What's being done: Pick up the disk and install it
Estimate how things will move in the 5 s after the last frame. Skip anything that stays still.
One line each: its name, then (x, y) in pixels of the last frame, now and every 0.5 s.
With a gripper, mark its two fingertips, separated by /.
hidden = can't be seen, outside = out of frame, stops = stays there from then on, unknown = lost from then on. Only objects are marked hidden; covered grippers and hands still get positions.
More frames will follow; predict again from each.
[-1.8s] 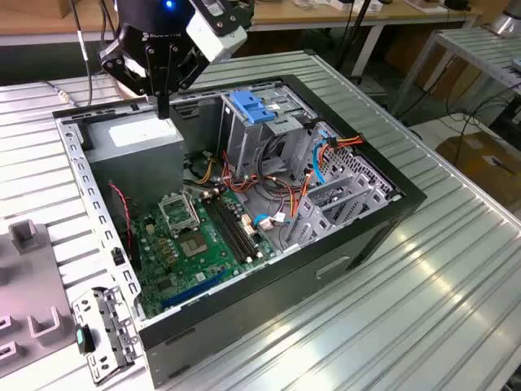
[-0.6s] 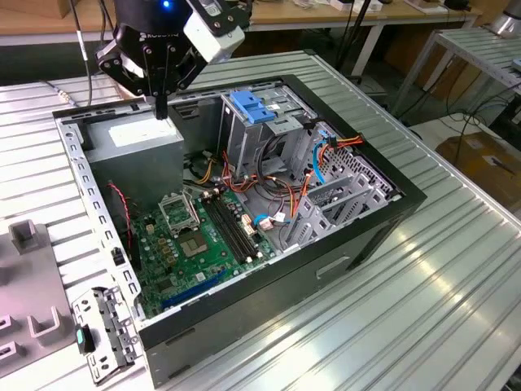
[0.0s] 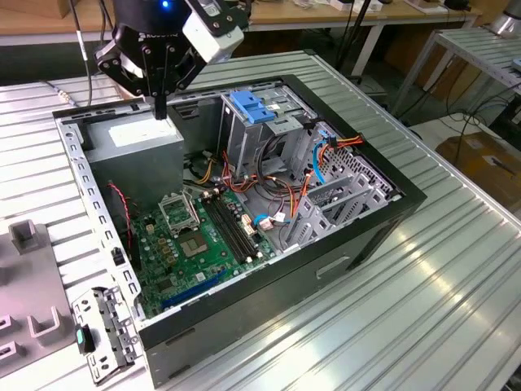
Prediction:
gripper: (161, 117)/(161, 117) (161, 117)/(160, 117) (156, 118)/(155, 118) (155, 118)/(155, 119) (155, 118)/(155, 119) (155, 119)/(154, 119) (151, 119)/(150, 119) (146, 120)/(146, 121) (142, 121)/(142, 121) (137, 123)/(137, 123) (133, 124)/(133, 124)

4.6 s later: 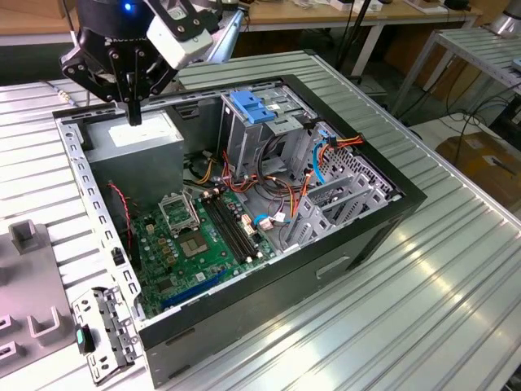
gripper: (137, 123)/(136, 123) (133, 124)/(132, 124) (129, 125)/(128, 125) (126, 126)/(125, 126) (121, 127)/(121, 127) (111, 130)/(111, 130) (103, 132)/(103, 132) (98, 133)/(98, 133) (92, 135)/(92, 135) (86, 137)/(85, 137) (79, 139)/(78, 139)

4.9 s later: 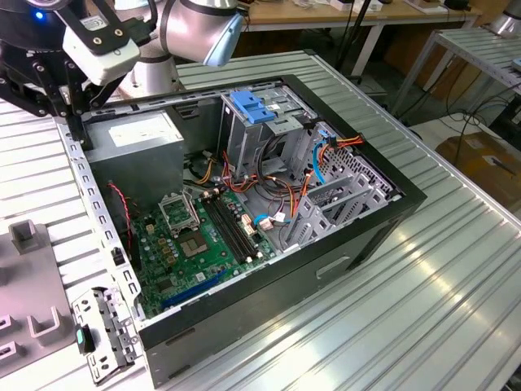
gripper: (80, 138)/(80, 138) (74, 140)/(73, 140) (67, 142)/(66, 142) (61, 144)/(60, 144) (53, 146)/(52, 146) (47, 147)/(46, 147) (41, 149)/(41, 149) (35, 150)/(34, 150) (28, 152)/(28, 152) (21, 154)/(21, 154) (13, 156)/(13, 156)

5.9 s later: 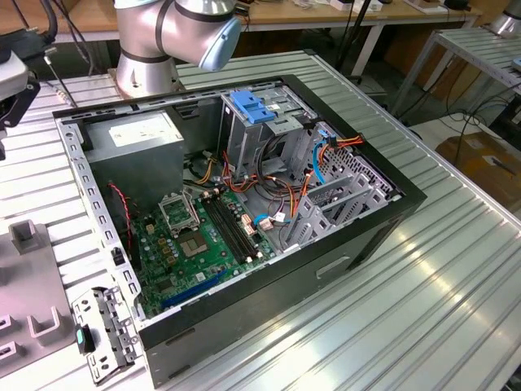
gripper: (1, 159)/(1, 160) outside outside outside outside outside outside outside outside outside outside

